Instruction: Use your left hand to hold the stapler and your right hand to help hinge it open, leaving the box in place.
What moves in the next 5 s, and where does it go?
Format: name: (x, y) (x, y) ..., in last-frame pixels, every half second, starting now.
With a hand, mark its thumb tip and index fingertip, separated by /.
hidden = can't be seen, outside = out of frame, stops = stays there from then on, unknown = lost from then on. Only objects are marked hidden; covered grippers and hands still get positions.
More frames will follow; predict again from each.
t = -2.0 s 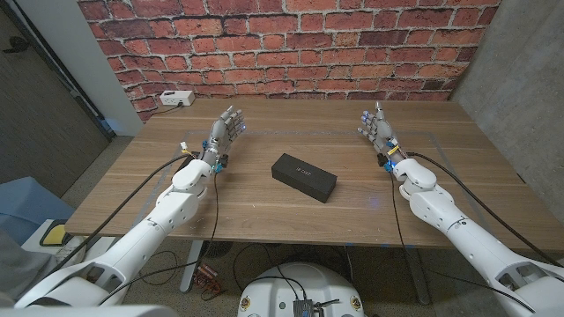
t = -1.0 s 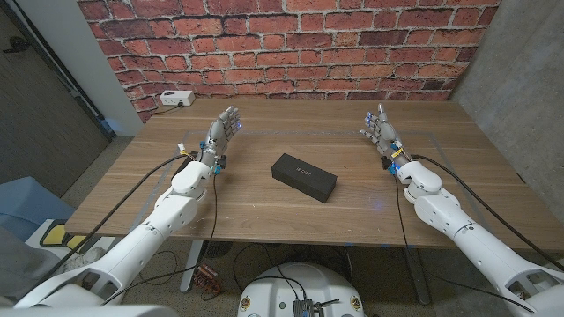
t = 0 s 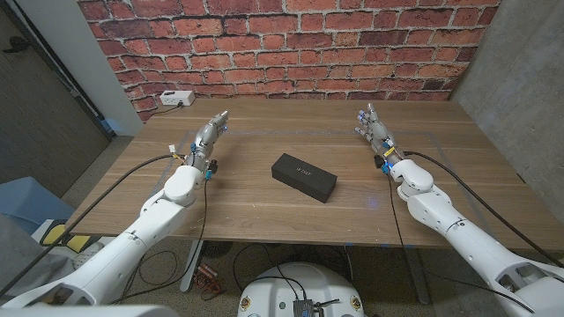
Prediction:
left robot hand: (227, 111)/(225, 114) (229, 114)/(224, 115) (230, 117)/(223, 115) (230, 120)/(222, 115) (229, 121)/(218, 115) (228, 123)/(215, 115) (227, 125)/(212, 116) (226, 127)/(209, 117) (224, 129)/(205, 118) stops

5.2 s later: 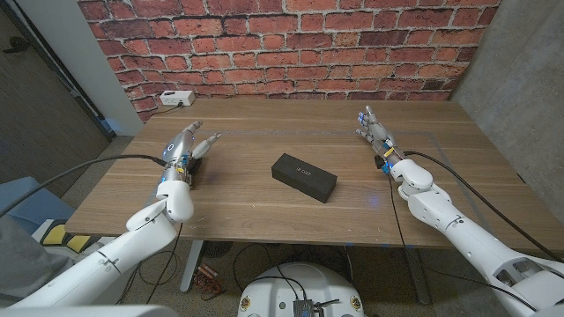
left robot hand: (221, 134)/(202, 122) (218, 135)/(199, 123) (216, 136)/(196, 125) (214, 139)/(196, 129) (212, 142)/(195, 132) (210, 146)/(192, 136) (207, 148)/(188, 140) (204, 151)/(186, 143) (204, 155)/(184, 146) (202, 160)/(183, 150) (201, 164)/(180, 154)

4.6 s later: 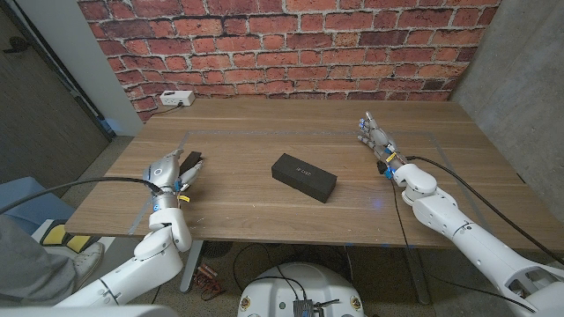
left robot hand: (202, 161)/(182, 151) (201, 165)/(180, 155) (201, 168)/(179, 159) (200, 172)/(178, 164) (200, 174)/(177, 168) (198, 174)/(176, 171) (196, 173)/(175, 172) (191, 174)/(173, 172) (190, 174)/(174, 172) (192, 169)/(175, 169) (193, 163)/(176, 166)

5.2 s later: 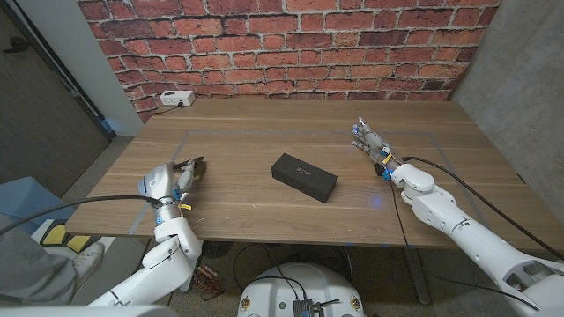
black stapler: (187, 167) (189, 163) (193, 154) (202, 147) (218, 143) (229, 137) (241, 131) (252, 126) (264, 122) (273, 124) (279, 122)
left robot hand: (193, 160)/(176, 165) (192, 154)/(176, 159) (194, 146)/(178, 152) (200, 140)/(185, 146) (213, 136)/(199, 142) (224, 130)/(210, 138) (234, 125)/(221, 134) (244, 121)/(233, 131) (255, 116)/(244, 127) (264, 118)/(254, 129) (269, 118)/(260, 129)
right robot hand: (360, 118)/(354, 126) (361, 118)/(355, 126) (363, 118)/(356, 126) (364, 117)/(358, 124) (366, 115)/(360, 123) (368, 114)/(361, 120) (370, 112)/(363, 117) (366, 113)/(361, 112) (358, 115)/(355, 107) (350, 119)/(351, 102) (343, 124)/(345, 102)

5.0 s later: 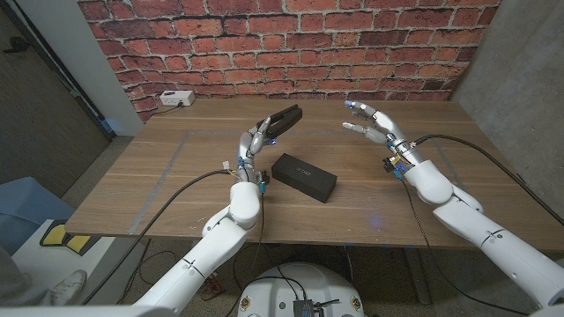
black stapler: (279, 122) (283, 121) (285, 120) (286, 119) (289, 118) (291, 119) (294, 119) (296, 119) (299, 119) (301, 120) (304, 121)
left robot hand: (269, 118)/(260, 129) (272, 115)/(264, 127) (273, 116)/(265, 127) (275, 115)/(267, 126) (276, 114)/(269, 125) (279, 114)/(271, 126) (281, 114)/(275, 126) (284, 115)/(277, 126) (285, 115)/(279, 126) (289, 116)/(282, 127) (292, 116)/(285, 128)
right robot hand: (343, 124)/(345, 102) (338, 128)/(340, 104) (336, 128)/(338, 103) (334, 129)/(335, 104) (332, 129)/(333, 102) (329, 131)/(329, 102) (323, 135)/(320, 107) (320, 137)/(314, 109) (319, 137)/(311, 113) (318, 138)/(307, 116) (317, 139)/(304, 119)

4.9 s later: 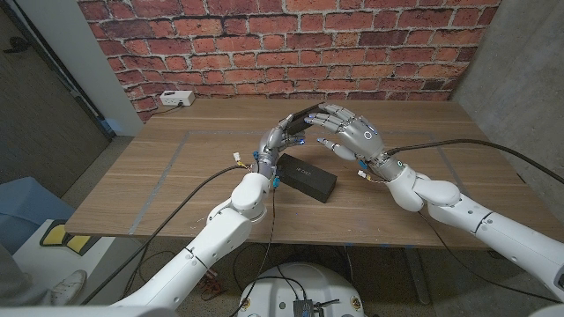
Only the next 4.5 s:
black stapler: (303, 121) (307, 121) (309, 122) (311, 123) (313, 124) (315, 124) (315, 125) (315, 124) stops
left robot hand: (292, 115)/(285, 128) (295, 116)/(288, 128) (297, 116)/(290, 129) (299, 117)/(292, 129) (299, 119)/(295, 131) (300, 121)/(297, 132) (300, 122)/(298, 133) (300, 124)/(301, 135) (299, 125)/(306, 137) (299, 127)/(310, 140)

